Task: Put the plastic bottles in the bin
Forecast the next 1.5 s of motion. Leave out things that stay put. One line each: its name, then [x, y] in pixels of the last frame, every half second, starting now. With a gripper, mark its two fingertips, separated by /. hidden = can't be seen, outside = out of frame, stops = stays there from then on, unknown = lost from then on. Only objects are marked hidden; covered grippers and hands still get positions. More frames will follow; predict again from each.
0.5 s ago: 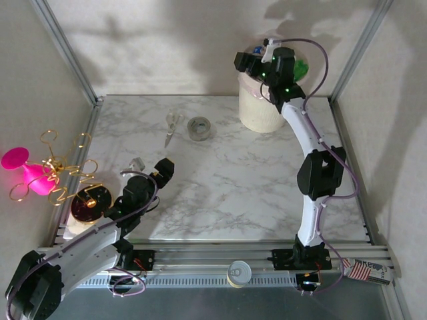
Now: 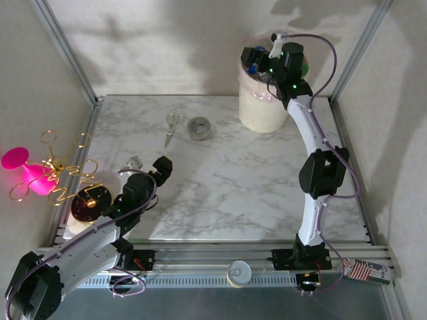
robot's left gripper: [152, 170]/[165, 158] [127, 166]/[143, 150] [108, 161]/[129, 146] [121, 159]/[145, 152]
robot's right gripper: [246, 50]/[266, 53] [259, 99]/[281, 98] [281, 153]/[305, 158] [291, 150]/[313, 155]

